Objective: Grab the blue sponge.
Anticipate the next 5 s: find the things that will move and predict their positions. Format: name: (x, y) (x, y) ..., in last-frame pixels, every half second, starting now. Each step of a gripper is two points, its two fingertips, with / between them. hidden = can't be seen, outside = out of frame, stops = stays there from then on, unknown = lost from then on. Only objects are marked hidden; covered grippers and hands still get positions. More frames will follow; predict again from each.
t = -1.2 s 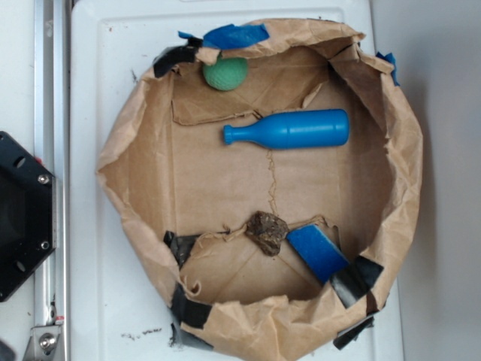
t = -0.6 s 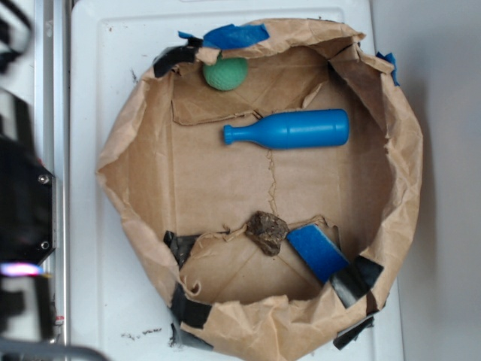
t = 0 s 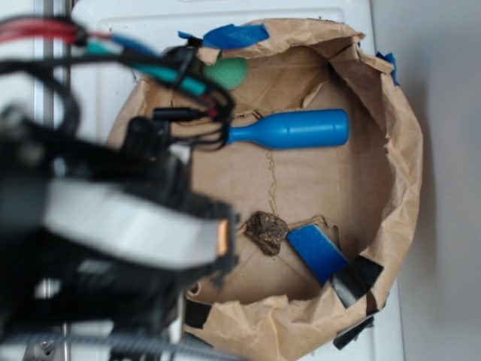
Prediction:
blue sponge: (319, 254) (319, 254) (319, 254) (319, 254) (319, 254) (321, 257) (323, 263) hidden hidden (309, 266) (284, 262)
robot's right gripper: (172, 193)/(167, 303) (229, 211)/(186, 317) (247, 209)/(205, 306) (303, 176)/(266, 255) (305, 159)/(271, 226) (310, 203)/(276, 265) (321, 240)/(286, 300) (326, 256)/(289, 315) (330, 253)/(296, 311) (340, 253)/(314, 300) (290, 244)/(268, 288)

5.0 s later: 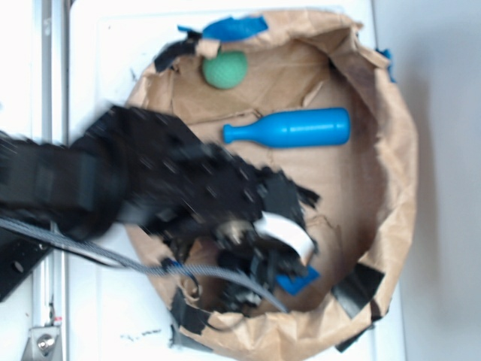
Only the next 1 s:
blue sponge: (284, 262) (274, 219) (265, 177)
robot's right gripper: (290, 244)/(268, 288) (284, 167)/(277, 218) (270, 139)/(276, 193)

